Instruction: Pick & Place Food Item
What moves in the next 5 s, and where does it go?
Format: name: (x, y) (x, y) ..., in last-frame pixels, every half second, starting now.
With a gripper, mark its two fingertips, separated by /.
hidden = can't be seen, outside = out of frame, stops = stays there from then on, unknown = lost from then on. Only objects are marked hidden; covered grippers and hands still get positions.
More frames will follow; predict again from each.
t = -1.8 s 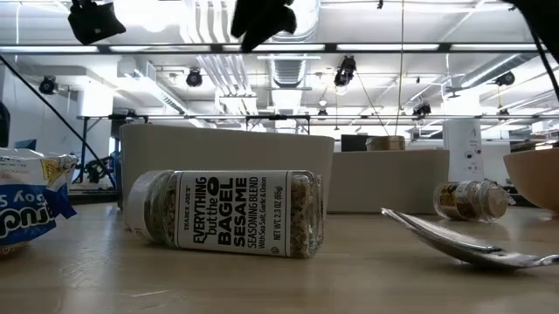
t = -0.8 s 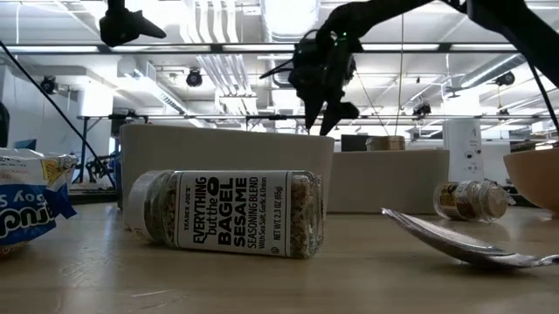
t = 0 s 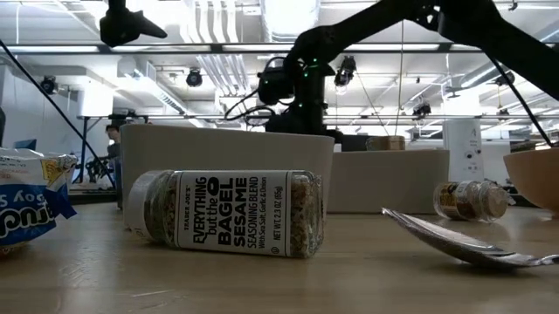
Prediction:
brown snack pouch: hidden hidden hidden hidden hidden (274, 48) (266, 40) (256, 29) (255, 24) (255, 24) (239, 8)
robot's left gripper: (166, 37)/outside (166, 37)/outside (166, 37)/outside (165, 41)/(179, 4) (184, 40)/(200, 8) (234, 41)/(247, 9) (246, 51)/(261, 21) (251, 48)/(262, 21) (259, 30)/(259, 28) (259, 26)/(260, 24) (246, 8)/(246, 6)
robot's right gripper: (299, 176)/(312, 177) (298, 186)/(311, 186) (304, 196)/(311, 195) (302, 183)/(304, 183) (290, 101)/(290, 101) (269, 46)/(270, 46) (264, 40)/(265, 41) (252, 24)/(252, 25) (250, 22)/(251, 23) (248, 15)/(255, 23) outside

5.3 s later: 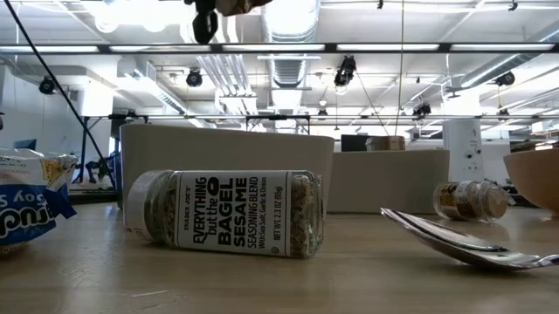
brown snack pouch: (239, 1) hidden hidden hidden hidden hidden hidden (231, 1) (228, 4) (228, 6) (234, 10)

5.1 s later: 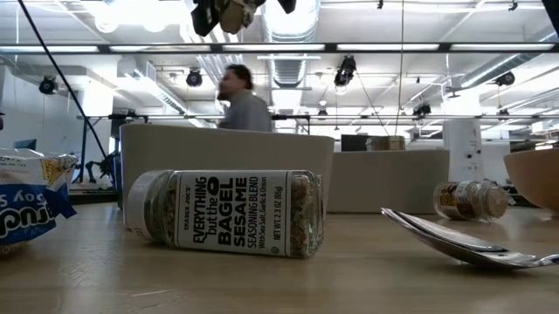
brown snack pouch: (236, 11) (244, 21) (267, 36) (300, 54) (334, 73) (345, 100) (357, 126) (365, 146) (366, 154) (369, 155) (372, 156)
robot's left gripper: outside (248, 1)/outside (232, 11)/outside (214, 22)/outside (216, 22)/outside (215, 24)/outside (213, 27)/outside stops
robot's right gripper: outside outside (266, 13)/(266, 13) (309, 38)/(309, 39) (330, 58)/(330, 58) (347, 93)/(347, 93) (350, 120)/(350, 120) (357, 138)/(357, 138) (359, 146)/(359, 146) (361, 148)/(361, 148) (365, 148)/(365, 149)

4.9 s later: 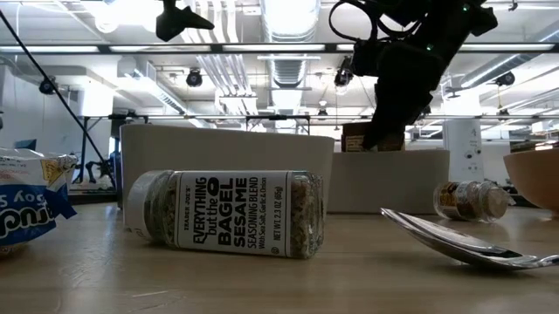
robot's left gripper: (213, 28)/outside (211, 30)/outside (210, 31)/outside (206, 35)/outside (207, 33)/outside (208, 32)/outside (206, 32)/outside (164, 42)/outside (125, 56)/outside (167, 13)/outside (175, 10)/outside
robot's right gripper: (364, 149)/(365, 149) (367, 150)/(369, 153) (351, 114)/(357, 118) (391, 85)/(404, 91) (423, 69)/(439, 79) (473, 136)/(491, 137) (467, 150)/(481, 152) (442, 132)/(456, 143) (452, 138)/(467, 146) (453, 172)/(471, 175) (453, 193)/(472, 195)

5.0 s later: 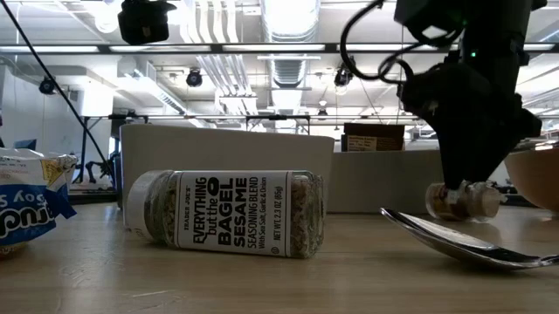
brown snack pouch: (373, 157) (373, 157) (373, 157) (373, 157) (373, 157) (373, 157) (373, 157) (371, 157) (367, 158) (364, 158) (355, 160)
glass jar of brown spice: (463, 201) (451, 201) (450, 201) (447, 195) (440, 191) (450, 198) (456, 201) (456, 202) (454, 203) (452, 203) (446, 193)
white plastic bin: (383, 181) (383, 181) (383, 181) (383, 181) (383, 181) (383, 181) (383, 181) (381, 181) (378, 181) (374, 181) (366, 181)
robot's right gripper: (452, 191)/(470, 193) (441, 200)/(458, 202) (447, 202)/(461, 204) (436, 188)/(449, 194) (431, 184)/(444, 191) (449, 199)/(461, 203) (452, 199)/(463, 204) (446, 196)/(466, 206) (420, 182)/(442, 202) (437, 220)/(453, 226) (434, 222)/(440, 221)

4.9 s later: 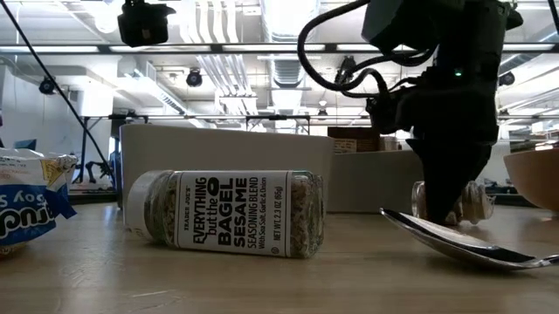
glass jar of brown spice: (452, 202) (411, 130) (340, 12) (315, 1) hidden hidden hidden hidden hidden hidden hidden
robot's left gripper: (174, 14)/outside (179, 21)/outside (239, 6)/outside (269, 6)/outside (270, 8)/outside (270, 7)/outside outside outside outside outside outside
robot's right gripper: (435, 225)/(442, 223) (393, 143)/(399, 154) (313, 13)/(326, 34) outside/(300, 18) outside/(278, 1) outside outside outside outside outside outside

